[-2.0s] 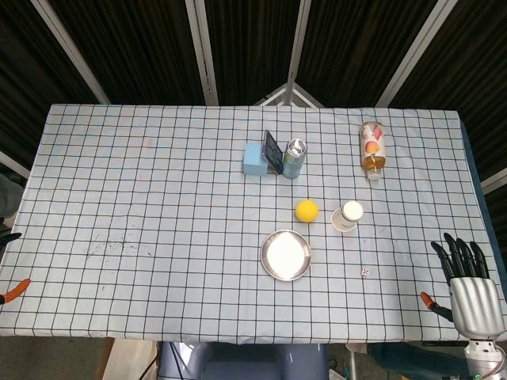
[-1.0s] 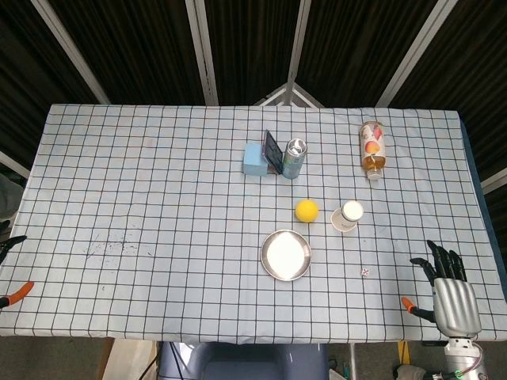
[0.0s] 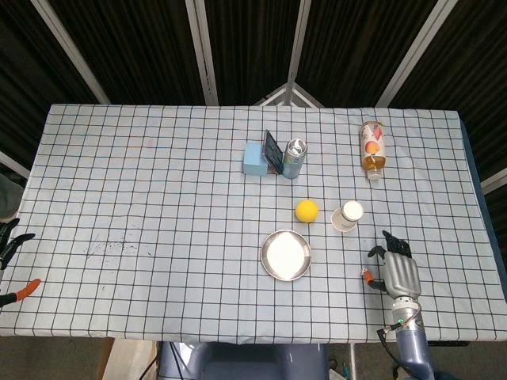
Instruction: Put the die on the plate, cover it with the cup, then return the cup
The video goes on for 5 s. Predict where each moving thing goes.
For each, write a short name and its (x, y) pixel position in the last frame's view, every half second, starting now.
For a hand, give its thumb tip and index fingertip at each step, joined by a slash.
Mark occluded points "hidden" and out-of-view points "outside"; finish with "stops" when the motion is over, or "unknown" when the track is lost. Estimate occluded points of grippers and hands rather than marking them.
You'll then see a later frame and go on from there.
small white die: (365, 272) (365, 272) (365, 272) (365, 272) (365, 272) (365, 272) (366, 272) (367, 270) (368, 257) (325, 251) (292, 246)
right robot hand: (365, 272)/(368, 256) (368, 274)/(371, 260) (366, 278)/(369, 263) (364, 278)/(366, 264) (363, 278)/(365, 264) (365, 277)/(367, 266) (366, 277)/(368, 268) (367, 274)/(370, 267) (367, 262)/(372, 254) (326, 255)/(329, 247) (293, 250)/(295, 241)

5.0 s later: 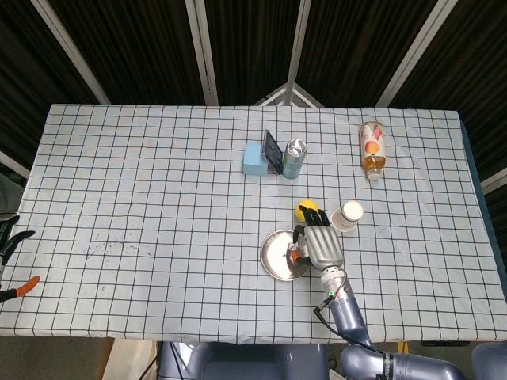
small white die: (292, 246) (291, 258) stops
right robot hand: (293, 250)/(295, 241) (292, 263)/(292, 253) (293, 266)/(289, 237) (306, 253)/(304, 218) (337, 229)/(340, 187) (348, 227)/(350, 185) (345, 222)/(345, 190) (349, 222)/(349, 193) (350, 223)/(350, 198) (349, 224)/(349, 200) (345, 223)/(345, 199)

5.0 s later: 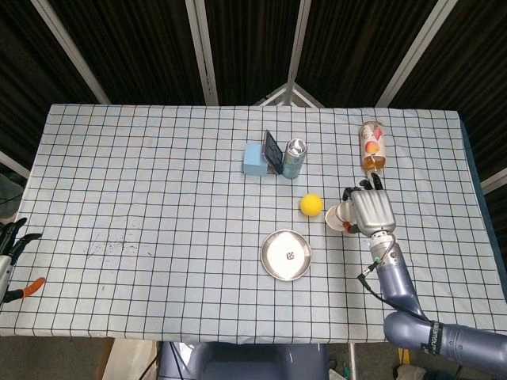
white paper cup: (341, 216) (307, 240) (294, 248) (291, 254) (284, 255) (277, 245) (280, 239) (286, 248) (276, 264) (270, 260) (273, 245)
right robot hand: (345, 223)/(345, 199) (312, 249)/(309, 222) (301, 257)/(297, 231) (296, 264)/(291, 238) (285, 266)/(281, 241) (279, 255)/(276, 231) (283, 248)/(280, 224) (290, 258)/(285, 234) (279, 274)/(272, 249) (275, 268)/(269, 243) (280, 253)/(274, 229)

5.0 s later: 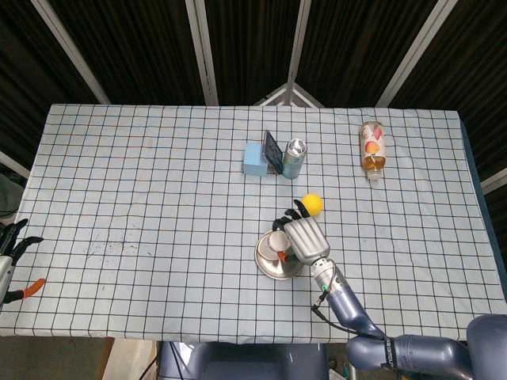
white paper cup: (273, 245) (279, 245) (289, 252) (279, 268) (265, 265) (259, 252) (270, 234) (283, 241) (305, 230) (348, 222) (347, 221)
round metal plate: (280, 254) (281, 253) (282, 255) (275, 267) (275, 267) (271, 258) (269, 245) (277, 237) stops
right robot hand: (280, 253)/(274, 229) (286, 253)/(280, 231) (300, 262)/(294, 238) (292, 278)/(283, 254) (278, 277)/(264, 250) (270, 266)/(254, 237) (282, 246)/(269, 219) (295, 252)/(282, 224) (314, 241)/(302, 212) (355, 230)/(343, 203) (354, 230)/(342, 203)

